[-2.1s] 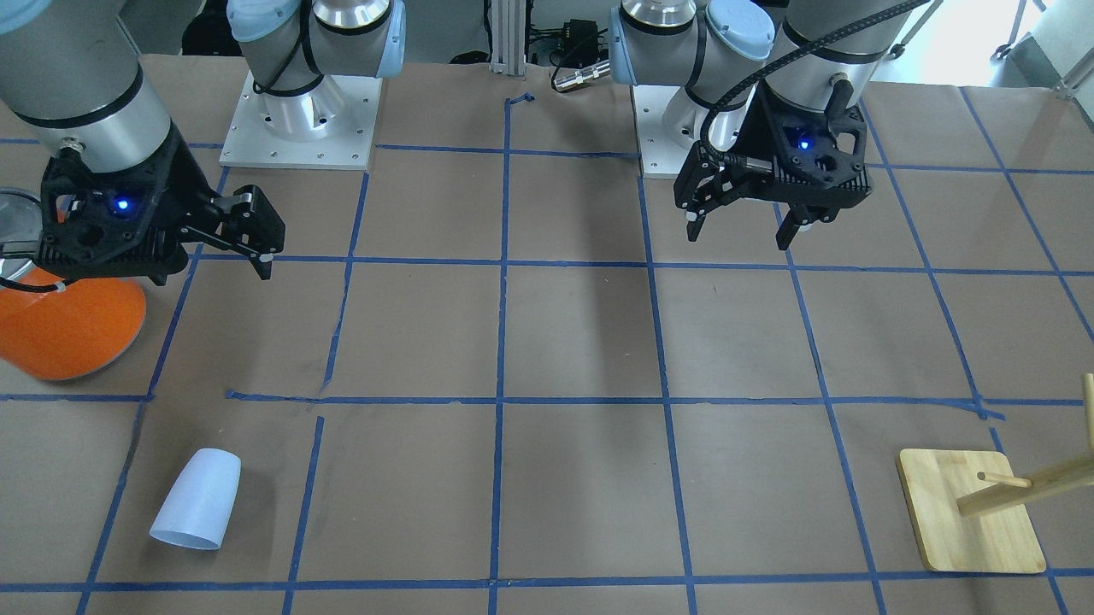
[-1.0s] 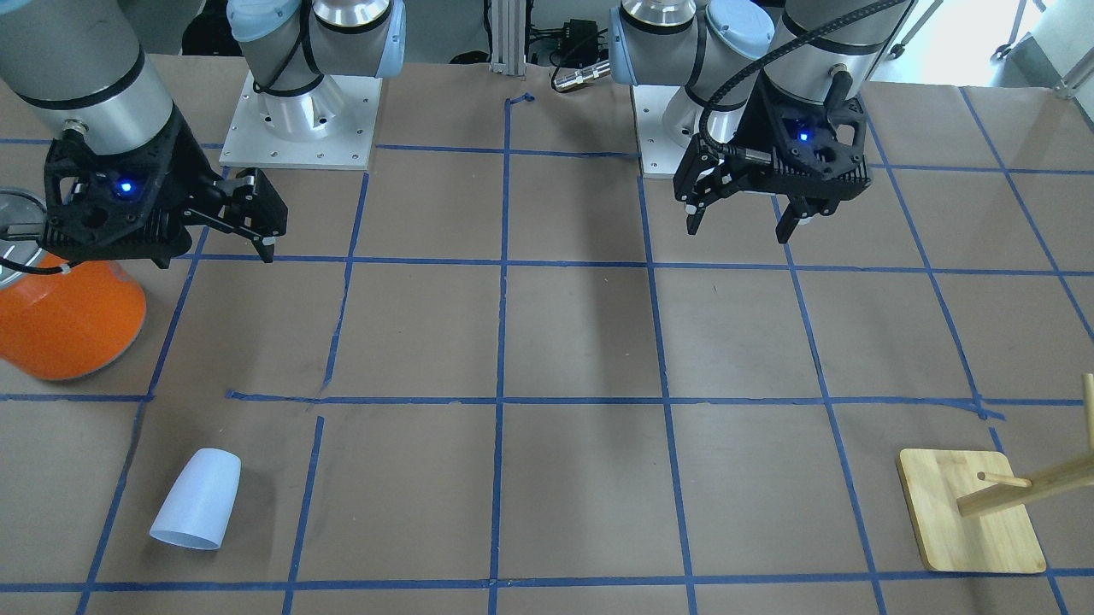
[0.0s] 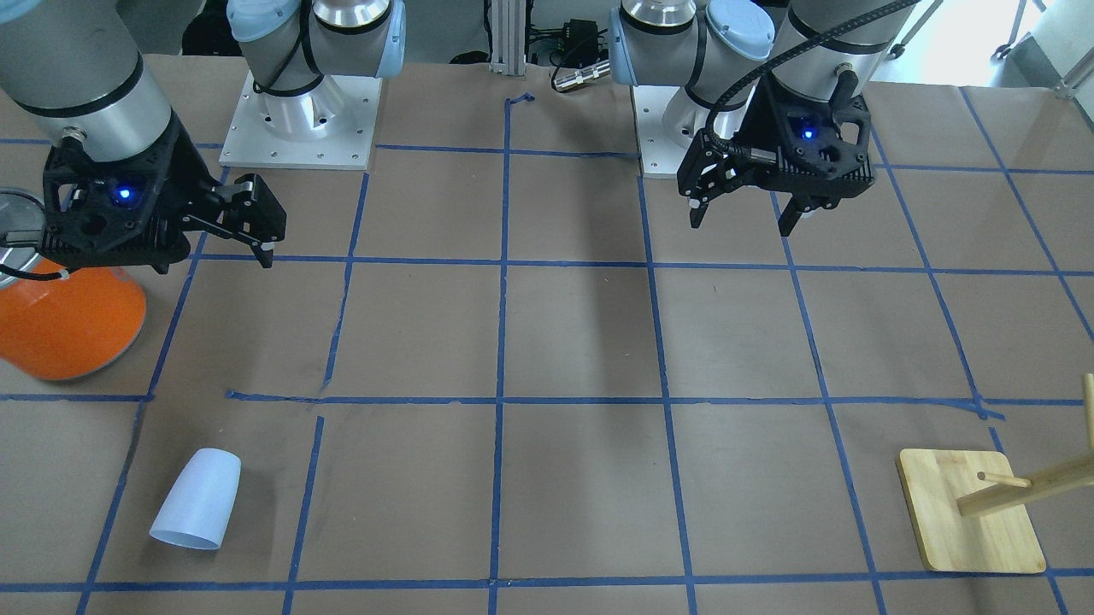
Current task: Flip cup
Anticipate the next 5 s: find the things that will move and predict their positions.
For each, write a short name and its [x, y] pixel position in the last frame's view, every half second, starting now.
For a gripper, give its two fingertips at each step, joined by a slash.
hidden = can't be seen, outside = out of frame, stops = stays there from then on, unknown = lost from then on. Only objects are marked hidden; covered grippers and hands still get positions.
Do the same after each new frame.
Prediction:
light blue cup: [197, 499] [197, 499] [197, 499] [197, 499] [197, 499] [197, 499] [198, 498] [207, 495] [276, 484] [388, 468] [493, 451]
robot's right gripper: [267, 263]/[172, 268] [268, 297]/[174, 301] [240, 394]/[150, 398] [209, 484]/[126, 485] [226, 524]/[155, 514] [236, 530]/[167, 519] [240, 529]/[172, 520] [233, 527]/[172, 520] [308, 509]/[241, 517] [445, 482]/[385, 512] [536, 440]/[506, 487]

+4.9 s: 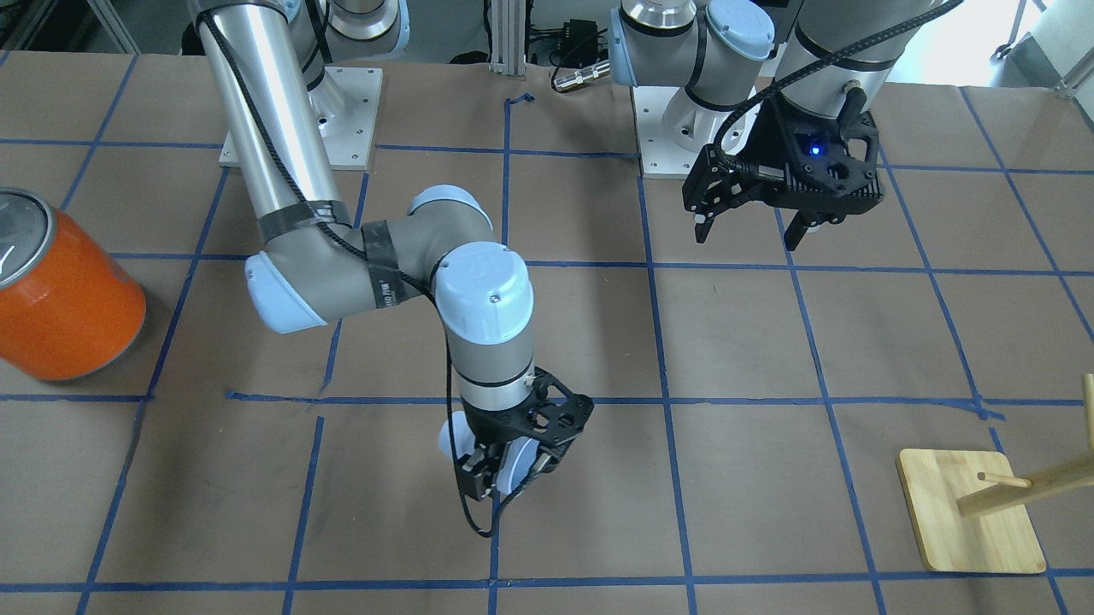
light blue cup: [489, 453] [526, 437] [562, 422] [583, 416] [589, 416] stops
robot's left gripper: [782, 246]/[701, 239] [784, 246]/[702, 240] [785, 246]/[704, 240] [807, 250]/[726, 245] [807, 249]/[727, 244] [807, 249]/[726, 244] [806, 255]/[726, 250] [765, 330]/[693, 319] [682, 402]/[626, 385] [633, 411]/[589, 393] [594, 411]/[568, 400]
robot's right gripper: [526, 444]/[492, 490] [585, 414]/[580, 463] [591, 402]/[595, 449] [601, 394]/[608, 440] [603, 395]/[610, 440] [605, 390]/[612, 444] [575, 389]/[576, 448] [406, 384]/[370, 454] [310, 343]/[228, 387] [303, 313]/[210, 318] [297, 305]/[202, 309]

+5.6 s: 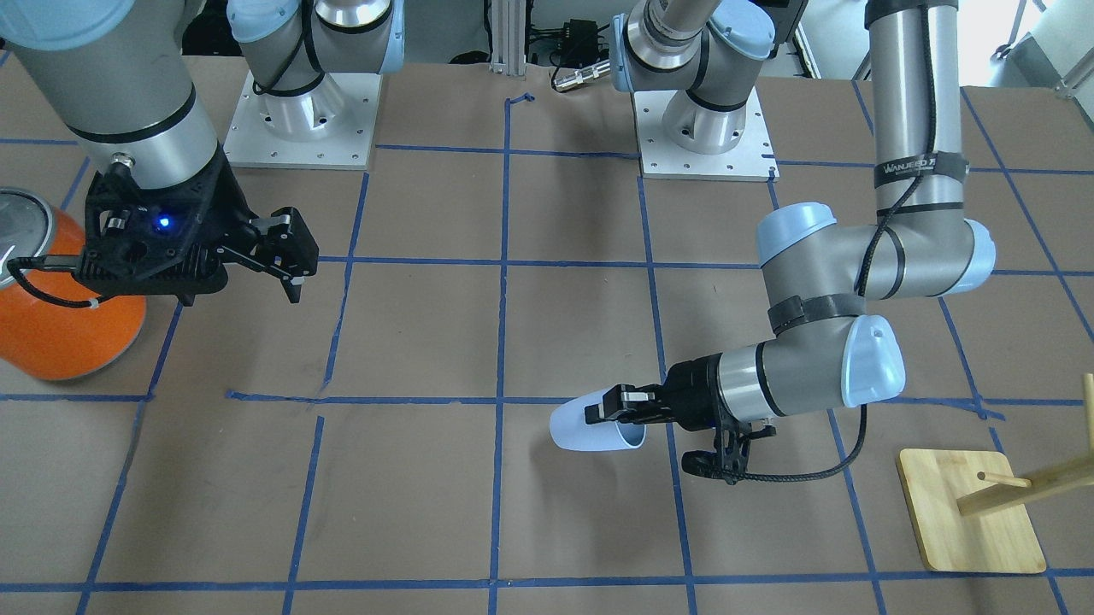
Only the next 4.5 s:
light blue cup: [597, 424] [674, 448] [751, 472] [788, 482] stops
robot's left gripper: [589, 417]/[587, 416] [695, 457]/[691, 457] [769, 490]/[765, 490] [767, 480]/[763, 480] [774, 479]/[754, 477] [794, 440]/[719, 429] [795, 330]/[708, 320] [773, 275]/[687, 269] [774, 253]/[688, 248] [776, 252]/[689, 246]

